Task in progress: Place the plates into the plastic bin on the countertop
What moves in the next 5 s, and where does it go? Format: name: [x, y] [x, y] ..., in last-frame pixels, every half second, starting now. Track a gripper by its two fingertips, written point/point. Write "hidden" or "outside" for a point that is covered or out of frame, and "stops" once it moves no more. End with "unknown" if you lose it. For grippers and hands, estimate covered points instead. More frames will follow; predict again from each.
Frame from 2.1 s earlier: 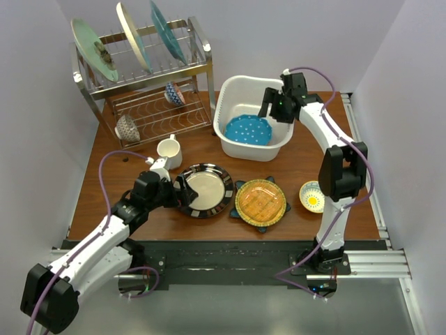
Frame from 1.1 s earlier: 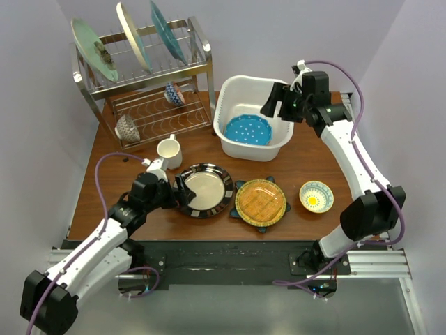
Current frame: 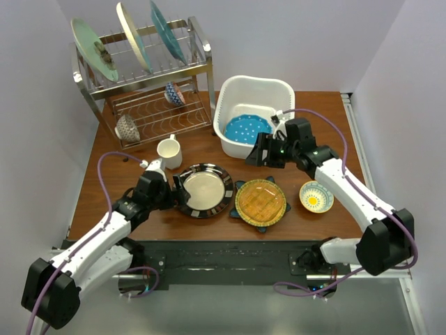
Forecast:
robot's left gripper: [168, 199]/[189, 195] [172, 196]/[187, 193] [172, 195]/[188, 190] [172, 201]/[187, 196] [175, 200]/[189, 196] [174, 202]/[187, 198] stops
robot's right gripper: [245, 162]/[260, 163] [236, 171]/[249, 172] [236, 174]/[249, 175] [231, 179]/[244, 180] [227, 180]/[238, 181] [225, 177]/[228, 178] [226, 177]/[227, 177] [230, 185]/[231, 185] [233, 196]/[235, 196] [230, 195]/[235, 195] [229, 193]/[231, 193]

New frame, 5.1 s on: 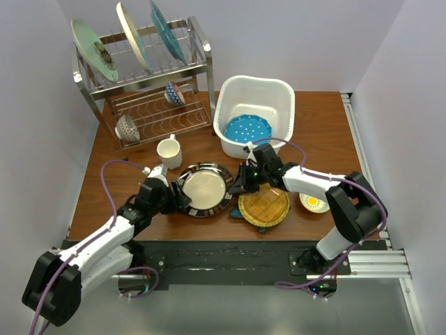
cream plate with dark striped rim: [204, 190] [210, 189] [213, 188] [213, 190] [213, 189] [213, 187] [216, 188] [227, 188] [231, 190] [233, 191] [236, 191]
robot's left gripper: [177, 203]/[190, 199] [173, 200]/[187, 197] [176, 196]/[187, 194] [183, 197]/[194, 195] [184, 197]/[194, 195] [184, 197]/[194, 195] [181, 197]/[196, 195] [181, 192]/[197, 190] stops
robot's right gripper: [230, 192]/[231, 193] [236, 190]/[237, 190] [238, 191]/[240, 191] [238, 193]/[242, 194] [234, 192]/[239, 193] [233, 189]/[233, 189] [235, 190]/[236, 190] [245, 190]/[246, 190] [249, 190]/[250, 190] [252, 190]/[253, 190] [254, 189]/[255, 189]

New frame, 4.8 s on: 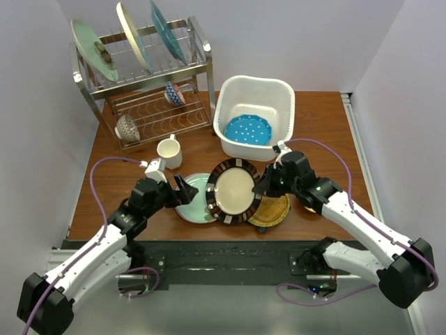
cream plate with dark striped rim: [234, 191] [239, 191] [232, 189] [234, 157] [230, 139] [231, 121] [243, 106] [250, 107] [252, 113] [252, 119] [252, 121]
robot's right gripper: [253, 189]/[254, 189] [258, 189]/[259, 189] [252, 186]/[252, 186] [254, 156]/[255, 157] [253, 135]/[253, 136] [254, 122]/[254, 122] [263, 106]/[264, 106] [270, 107]/[271, 108] [272, 112]/[273, 112] [271, 119]/[272, 120] [270, 120]/[271, 120]

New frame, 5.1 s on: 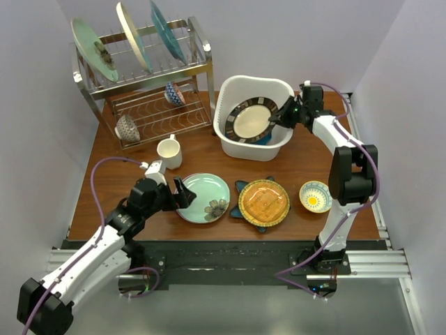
cream plate with dark striped rim: [252, 121] [253, 122] [253, 123] [254, 124] [254, 126] [254, 127] [253, 128] [253, 128] stops
robot's right gripper: [270, 119]/[271, 120] [269, 119]/[271, 121] [266, 117]/[273, 121] [266, 118]/[274, 122] [267, 119]/[277, 123] [266, 123]/[277, 124] [267, 127]/[279, 126] [268, 128]/[281, 126] [267, 132]/[280, 127] [257, 130]/[270, 126] [257, 124]/[271, 121]

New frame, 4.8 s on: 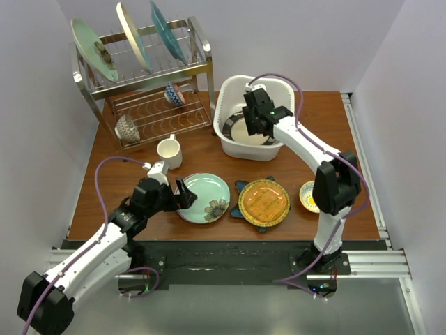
robot's right gripper: [256, 128]/[270, 125] [255, 131]/[270, 129] [246, 154]/[259, 152] [229, 177]/[242, 173] [226, 184]/[238, 181] [225, 189]/[236, 186] [224, 192]/[235, 188] [223, 196]/[234, 193] [221, 199]/[231, 197] [218, 198]/[228, 196] [217, 198]/[226, 197]

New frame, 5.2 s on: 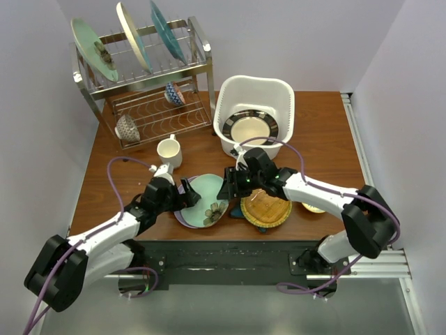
mint green flower plate: [205, 200] [204, 201] [206, 204] [205, 207] [206, 207] [214, 206] [220, 204] [221, 204] [230, 200] [232, 183] [233, 165]
lavender plate: [200, 202] [199, 204] [199, 207] [198, 210] [197, 212] stops
robot's left gripper: [181, 200]/[199, 196] [183, 198]/[201, 194] [183, 198]/[202, 194] [179, 200]/[198, 197] [177, 201]/[197, 198] [180, 190]/[200, 187] [177, 189]/[197, 186] [176, 194]/[196, 190] [184, 195]/[203, 192] [177, 188]/[197, 185] [172, 191]/[193, 188]
robot's right gripper: [217, 198]/[226, 196] [219, 199]/[226, 198] [219, 206]/[223, 206] [218, 206]/[220, 206] [218, 207]/[220, 207] [227, 203]/[229, 202] [235, 205]/[237, 205] [236, 204]/[238, 204] [244, 202]/[247, 201] [240, 183]/[243, 183] [245, 170]/[247, 170]

